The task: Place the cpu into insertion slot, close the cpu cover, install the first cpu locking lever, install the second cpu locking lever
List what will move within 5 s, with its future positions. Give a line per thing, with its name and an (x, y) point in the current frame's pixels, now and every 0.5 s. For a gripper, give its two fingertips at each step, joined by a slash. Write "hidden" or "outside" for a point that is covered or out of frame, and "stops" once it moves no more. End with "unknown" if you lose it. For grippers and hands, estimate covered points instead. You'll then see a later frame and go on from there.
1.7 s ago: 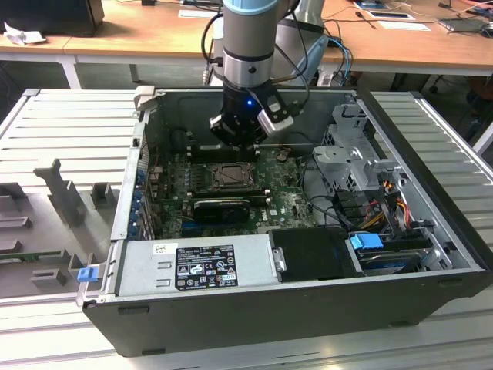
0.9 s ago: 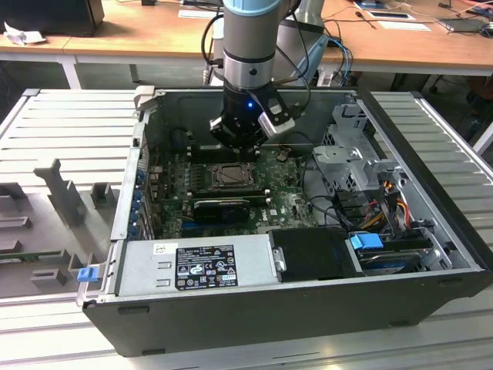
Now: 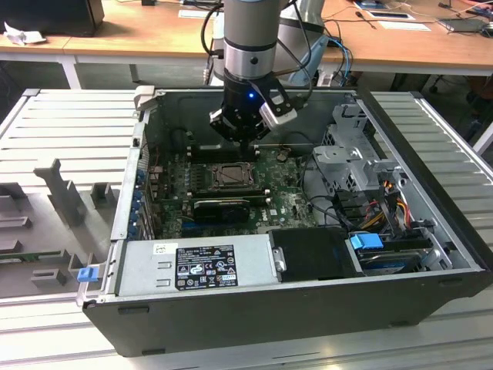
gripper: (243, 155)/(243, 155) (243, 157)/(243, 157) (243, 157)/(243, 157) (244, 153)/(243, 153) (244, 155)/(244, 155) (245, 165)/(245, 165) (244, 171)/(244, 172) (240, 181)/(240, 181) (228, 181)/(228, 181) (225, 185)/(225, 185) (222, 189)/(221, 189)

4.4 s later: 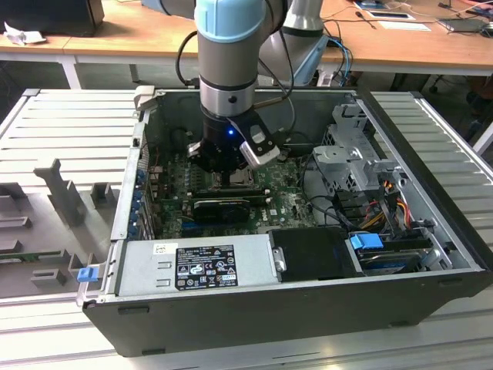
gripper: (225, 184)/(225, 184) (223, 188)/(223, 188) (219, 190)/(218, 190) (213, 190)/(213, 190) (211, 191)/(211, 191) (211, 191)/(210, 191) (211, 190)/(210, 190) (211, 190)/(210, 190) (210, 186)/(210, 186) (210, 179)/(210, 179) (210, 175)/(210, 175)

